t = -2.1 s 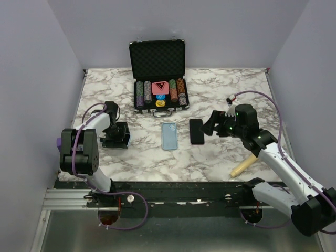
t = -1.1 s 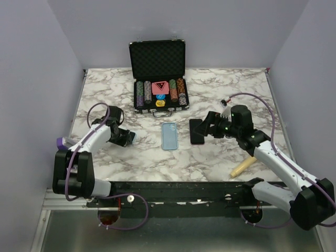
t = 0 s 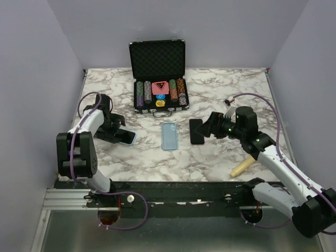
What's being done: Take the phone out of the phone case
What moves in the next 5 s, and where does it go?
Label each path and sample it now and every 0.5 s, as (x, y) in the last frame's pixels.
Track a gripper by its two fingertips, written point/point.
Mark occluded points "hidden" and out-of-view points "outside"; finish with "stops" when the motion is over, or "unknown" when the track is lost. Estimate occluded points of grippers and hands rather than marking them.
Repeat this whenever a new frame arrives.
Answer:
robot's left gripper: (118, 141)/(124, 126) (122, 144)/(126, 130) (126, 145)/(129, 131) (126, 145)/(128, 131) (120, 141)/(127, 125) (96, 127)/(96, 127) (99, 129)/(99, 129) (105, 132)/(105, 132) (110, 134)/(110, 134) (102, 127)/(102, 127) (106, 132)/(106, 132)
robot's right gripper: (196, 129)/(206, 130) (196, 130)/(207, 130) (196, 130)/(207, 130) (197, 129)/(208, 128) (188, 126)/(196, 128) (170, 130)/(177, 131) (175, 127)/(181, 128) (177, 127)/(183, 127) (178, 127)/(184, 127) (180, 127)/(186, 127) (182, 126)/(188, 125)

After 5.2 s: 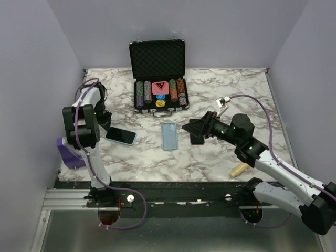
black phone in light blue case: (121, 135) (121, 135) (121, 135) (122, 136) (126, 138) (130, 141) (132, 142) stops
robot's left gripper: (108, 132)/(108, 132) (111, 126)/(113, 123) (105, 122)/(106, 114) (106, 128)/(106, 120) (113, 129)/(113, 121) (121, 132)/(122, 125) (126, 138)/(135, 124) (130, 150)/(139, 136) (136, 152)/(143, 137) (134, 151)/(140, 139) (134, 151)/(140, 139)
robot's right gripper: (183, 126)/(189, 125) (183, 128)/(189, 127) (187, 130)/(193, 129) (187, 131)/(193, 129) (189, 130)/(195, 129) (188, 130)/(194, 129) (189, 131)/(195, 129) (191, 132)/(197, 130) (192, 131)/(198, 129) (192, 132)/(199, 130) (192, 133)/(199, 131)

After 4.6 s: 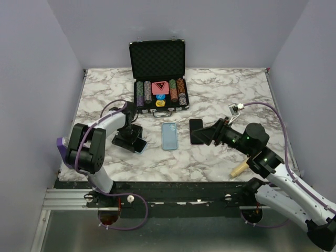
black phone in light blue case: (132, 142) (132, 142) (133, 144) (140, 140) (143, 141) (146, 142) (147, 139) (170, 138) (184, 158) (185, 170) (181, 175)
robot's left gripper: (134, 152)/(140, 139) (134, 151)/(140, 139) (134, 152)/(141, 139) (136, 147)/(143, 135) (140, 149)/(146, 136) (142, 150)/(147, 138) (145, 147)/(147, 140) (145, 137)/(149, 132) (166, 128)/(177, 132) (178, 146)/(182, 155) (185, 163)/(186, 172)
robot's right gripper: (192, 132)/(199, 130) (192, 133)/(199, 132) (185, 138)/(193, 137) (176, 145)/(184, 144) (150, 156)/(160, 151) (137, 150)/(151, 145) (148, 151)/(149, 151) (176, 144)/(177, 144) (189, 163)/(190, 162) (195, 178)/(196, 177) (192, 179)/(192, 178)

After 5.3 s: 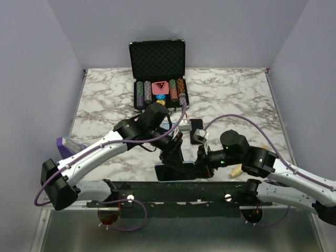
black phone in light blue case: (176, 172) (174, 165) (169, 153) (173, 136) (177, 129) (178, 131) (176, 135) (175, 138) stops
robot's left gripper: (185, 165)/(185, 171) (183, 165)/(183, 165) (177, 147)/(177, 147) (176, 123)/(176, 123) (179, 119)/(179, 119) (179, 121)/(179, 121) (180, 124)/(182, 123) (181, 125)/(182, 125) (180, 126)/(182, 125) (180, 124)/(181, 124) (180, 121)/(180, 120)
robot's right gripper: (187, 175)/(187, 173) (185, 169)/(185, 168) (179, 155)/(186, 146) (173, 154)/(176, 149) (176, 154)/(175, 151) (175, 149)/(174, 149) (173, 154)/(173, 154) (173, 157)/(173, 157) (174, 157)/(174, 157) (173, 157)/(172, 155) (175, 156)/(175, 156)

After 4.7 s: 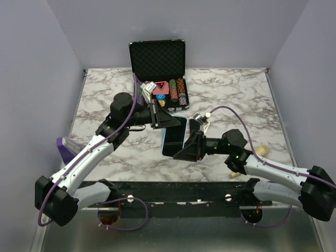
robot's left gripper: (180, 122)/(180, 122) (180, 122)/(180, 121) (180, 120)/(180, 120) (182, 118)/(181, 118) (186, 117)/(186, 117) (185, 116)/(184, 116) (186, 121)/(185, 121) (186, 122)/(186, 122) (182, 124)/(183, 124) (180, 121)/(180, 120) (183, 121)/(183, 120)
robot's right gripper: (173, 156)/(172, 154) (176, 158)/(176, 158) (171, 160)/(170, 159) (170, 156)/(169, 154) (174, 158)/(173, 156) (172, 157)/(171, 155) (172, 162)/(172, 161) (171, 160)/(171, 155) (170, 160)/(174, 147) (174, 158)/(173, 150) (173, 161)/(171, 156)

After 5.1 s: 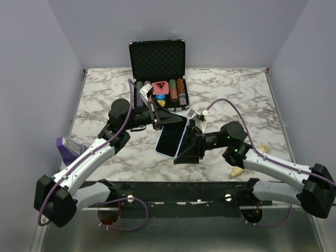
black phone in light blue case: (172, 136) (171, 138) (170, 134) (174, 134) (169, 130) (165, 133) (164, 138) (167, 138) (173, 134) (171, 129) (169, 126)
robot's left gripper: (182, 120)/(182, 119) (182, 120)/(182, 119) (185, 116)/(184, 115) (187, 119)/(187, 118) (180, 113)/(180, 113) (178, 118)/(179, 117) (179, 124)/(179, 124) (184, 124)/(184, 124) (190, 121)/(189, 120) (186, 113)/(186, 112) (181, 110)/(181, 110)
robot's right gripper: (174, 161)/(170, 155) (171, 159)/(170, 158) (168, 153)/(168, 153) (170, 154)/(170, 152) (173, 149)/(177, 142) (178, 132)/(183, 126) (181, 135)/(179, 132) (182, 138)/(182, 138) (176, 133)/(176, 133) (180, 126)/(180, 125) (184, 120)/(182, 115)

